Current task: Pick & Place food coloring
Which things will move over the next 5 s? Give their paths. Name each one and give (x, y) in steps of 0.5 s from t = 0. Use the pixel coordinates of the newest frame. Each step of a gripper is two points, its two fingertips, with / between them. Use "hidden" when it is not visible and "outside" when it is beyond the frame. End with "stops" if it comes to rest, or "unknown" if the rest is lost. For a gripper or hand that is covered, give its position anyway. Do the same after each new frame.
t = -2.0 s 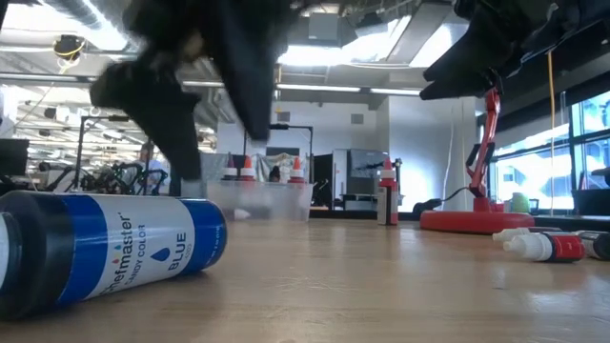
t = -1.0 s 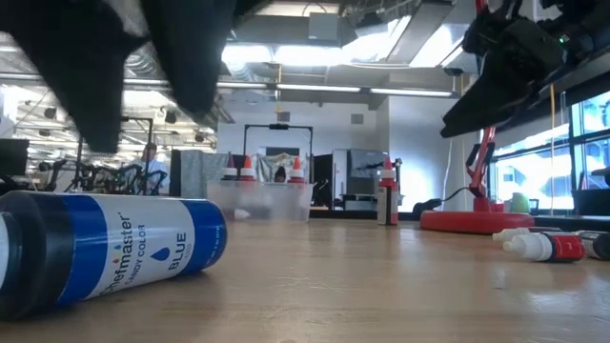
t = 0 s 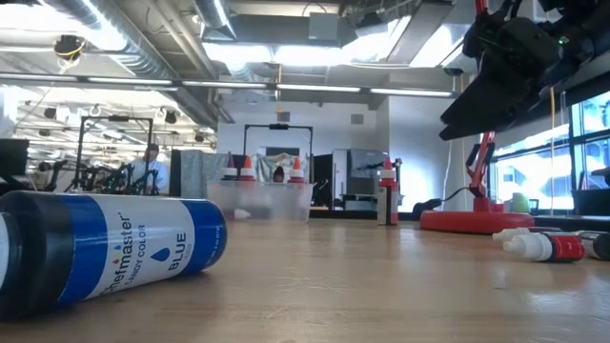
blue food coloring bottle: (103, 251) (103, 251) (105, 251) (109, 251) (108, 246) (127, 165) (173, 71) (205, 124) (205, 170) (202, 181) (205, 182)
robot's left gripper: outside (32, 315)/(86, 332) (41, 314)/outside (54, 295)/(66, 341) (59, 297)/(68, 321) (20, 156)/(24, 153) (128, 47)/(135, 27) (186, 120)/(198, 111) (183, 165)/(197, 159) (180, 172)/(196, 164) (177, 177)/(198, 167)
robot's right gripper: (439, 121)/(439, 137) (436, 116)/(436, 133) (436, 116)/(436, 133) (437, 117)/(436, 133) (437, 116)/(436, 133) (436, 115)/(435, 132) (436, 115)/(435, 132) (434, 113)/(434, 130) (431, 107)/(431, 126) stops

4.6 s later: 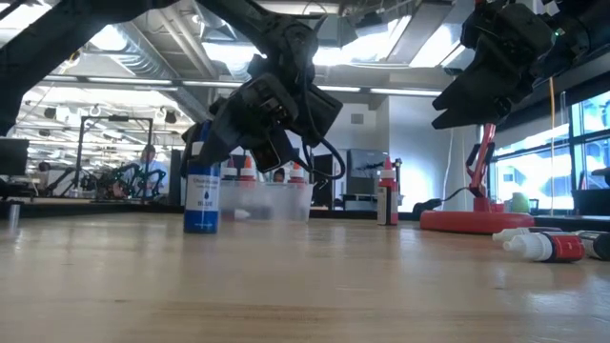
blue food coloring bottle: (202, 181) (205, 182) (208, 183) (212, 184) (212, 184) (212, 184) (212, 184) (212, 184) (212, 184) (212, 184) (218, 175)
robot's left gripper: (180, 172)/(196, 164) (176, 177)/(199, 166) (213, 164)/(239, 150) (257, 93)/(275, 80) (227, 34)/(236, 22) (220, 99)/(213, 89) (216, 137)/(214, 131) (210, 164)/(210, 164) (208, 169)/(209, 170) (209, 169)/(209, 170) (215, 169)/(215, 169)

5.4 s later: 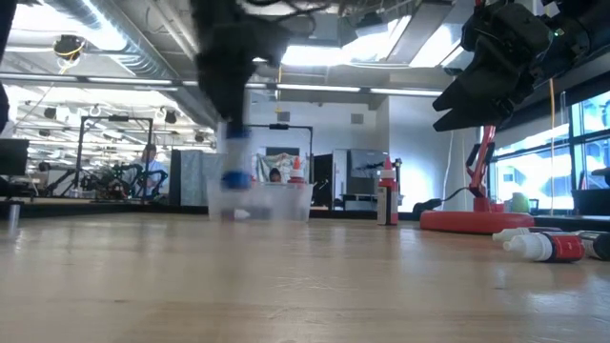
blue food coloring bottle: (236, 146) (262, 136) (270, 167) (267, 177) (264, 187) stops
robot's left gripper: (235, 135)/(239, 133) (257, 130)/(266, 129) (266, 158)/(272, 159) (264, 166)/(268, 169) (261, 174)/(266, 178) (261, 176)/(266, 180) (259, 174)/(265, 180) (296, 134)/(305, 133) (361, 83)/(364, 60) outside outside
robot's right gripper: (431, 108)/(432, 128) (430, 107)/(432, 128) (429, 107)/(431, 127) (429, 107)/(431, 127) (429, 107)/(431, 127) (429, 107)/(431, 127) (429, 107)/(431, 127) (441, 102)/(435, 128) (509, 78)/(476, 124) (529, 124)/(497, 155) (553, 225)/(511, 225)

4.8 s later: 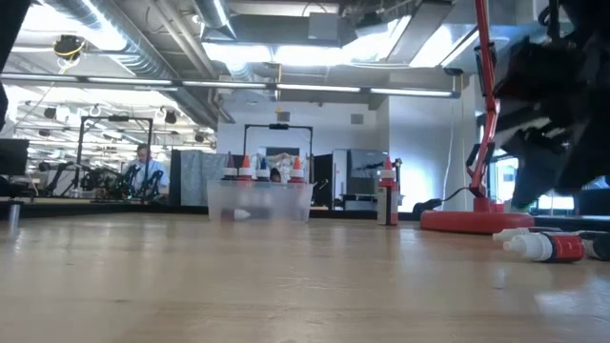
small dark bottle with white cap: (529, 238) (529, 238) (514, 234) (353, 115) (264, 155) (243, 205) (240, 221) stops
robot's left gripper: outside outside outside (223, 4)/outside outside (180, 6)/outside (181, 7)/outside (200, 29)/outside (219, 115)/(206, 102) (241, 180)/(233, 175) (244, 219)/(236, 220)
robot's right gripper: (553, 198)/(513, 209) (551, 251)/(519, 245) (512, 244)/(506, 242) (345, 122)/(347, 126) (254, 162)/(259, 164) (243, 214)/(249, 214) (238, 213)/(248, 214) (244, 152)/(256, 154) (302, 147)/(310, 151) (369, 137)/(374, 147) (369, 140)/(375, 150)

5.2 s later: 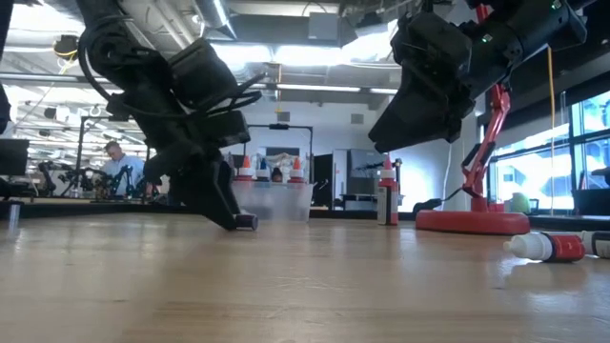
small dark bottle with white cap: (238, 222) (238, 222) (239, 221) (238, 203) (232, 159) (230, 188) (230, 207) (229, 209) stops
robot's left gripper: (240, 228)/(233, 231) (251, 220)/(246, 221) (243, 225)/(237, 227) (245, 216)/(243, 217) (233, 160)/(234, 161) (236, 183)/(237, 184) (231, 195)/(233, 198) (236, 180)/(239, 184) (270, 94)/(273, 86) (308, 16)/outside (337, 26)/outside
robot's right gripper: (369, 140)/(375, 150) (369, 140)/(375, 150) (369, 140)/(375, 150) (369, 140)/(375, 150) (369, 140)/(375, 150) (367, 139)/(373, 148) (367, 139)/(373, 148) (380, 126)/(384, 143) (484, 90)/(489, 114) (569, 133)/(574, 151) (557, 180)/(565, 195)

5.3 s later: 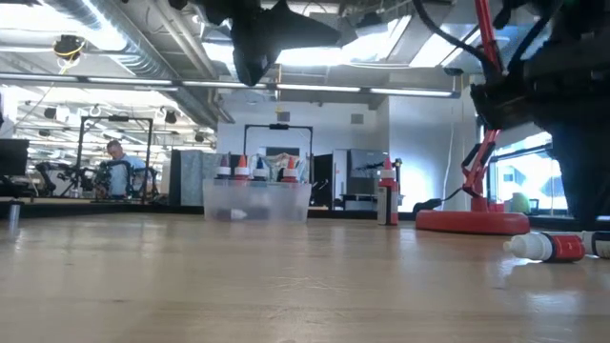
small black bottle with white label: (594, 244) (595, 244) (578, 220) (408, 178) (269, 153) (257, 191) (251, 213) (246, 220) stops
robot's left gripper: (339, 34)/outside (341, 39)/(346, 1) (320, 24)/outside outside outside outside outside (187, 19)/outside (196, 34)/(185, 17) (219, 102)/(212, 93) (257, 172)/(252, 168)
robot's right gripper: (573, 216)/(582, 228) outside (592, 234)/(591, 234) (352, 121)/(356, 127) (258, 163)/(264, 166) (254, 215)/(260, 216) (252, 220)/(258, 222) (250, 221)/(261, 223) (283, 177)/(291, 176) (355, 150)/(359, 148) (384, 82)/(390, 95)

